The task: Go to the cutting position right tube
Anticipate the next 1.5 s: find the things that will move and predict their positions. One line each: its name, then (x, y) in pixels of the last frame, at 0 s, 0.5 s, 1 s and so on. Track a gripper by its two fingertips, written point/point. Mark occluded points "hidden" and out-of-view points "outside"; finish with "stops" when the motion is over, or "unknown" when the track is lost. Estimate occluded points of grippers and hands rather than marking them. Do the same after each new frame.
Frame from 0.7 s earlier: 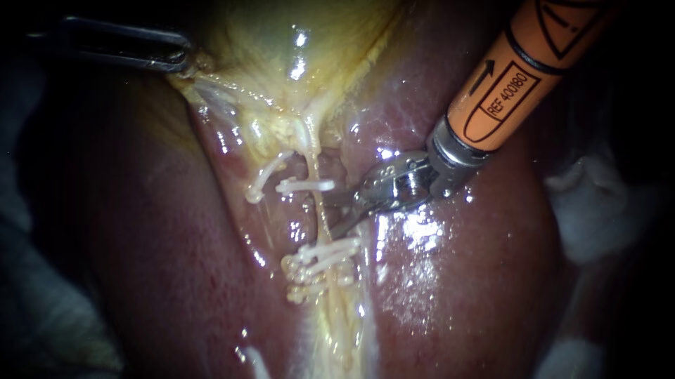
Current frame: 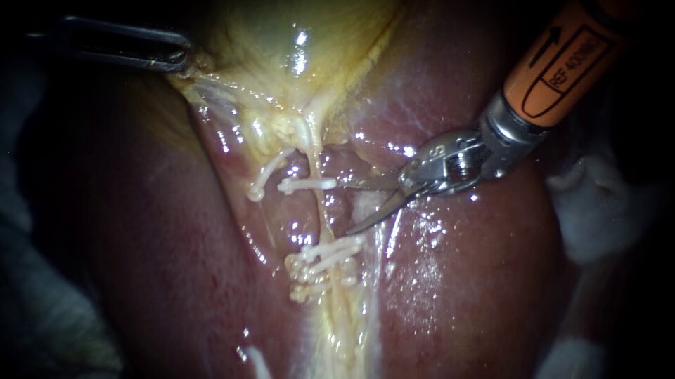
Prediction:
right gripper: (334, 184)/(346, 233) (334, 184)/(345, 230) (325, 207)/(325, 248) (258, 207)/(268, 246)

